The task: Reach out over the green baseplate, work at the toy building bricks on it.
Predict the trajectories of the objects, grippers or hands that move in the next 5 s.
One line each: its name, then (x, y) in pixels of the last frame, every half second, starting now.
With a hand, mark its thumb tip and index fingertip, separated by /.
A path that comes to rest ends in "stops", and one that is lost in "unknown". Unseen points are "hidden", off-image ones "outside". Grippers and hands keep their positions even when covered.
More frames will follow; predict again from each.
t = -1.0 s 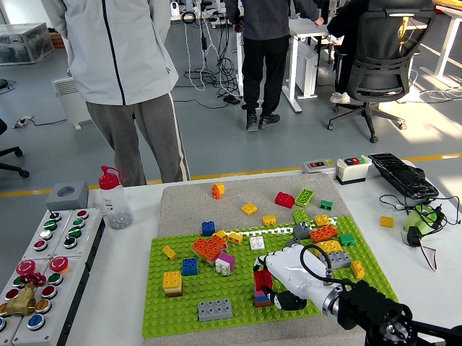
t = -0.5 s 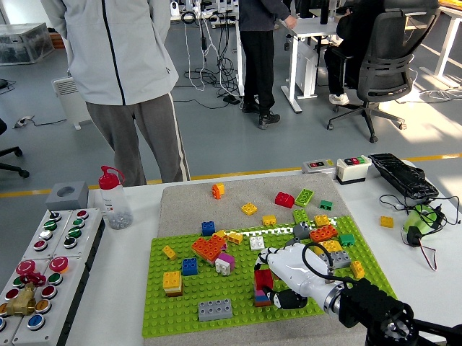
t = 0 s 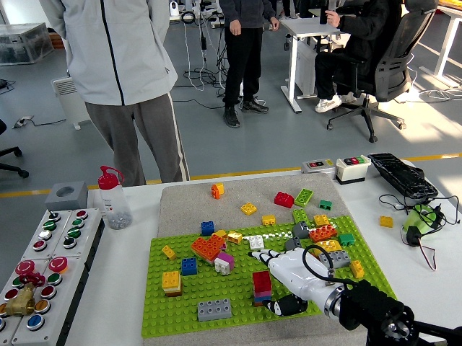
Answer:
white and black robot hand: (264, 303)/(249, 254) (259, 306)/(246, 252) (252, 299)/(240, 242) (244, 286)/(235, 230) (243, 263)/(234, 222) (248, 256)/(240, 246) (250, 265)/(243, 263) (251, 266)/(245, 263) (252, 262)/(245, 260) (252, 258)/(243, 255) (253, 257)/(242, 252)

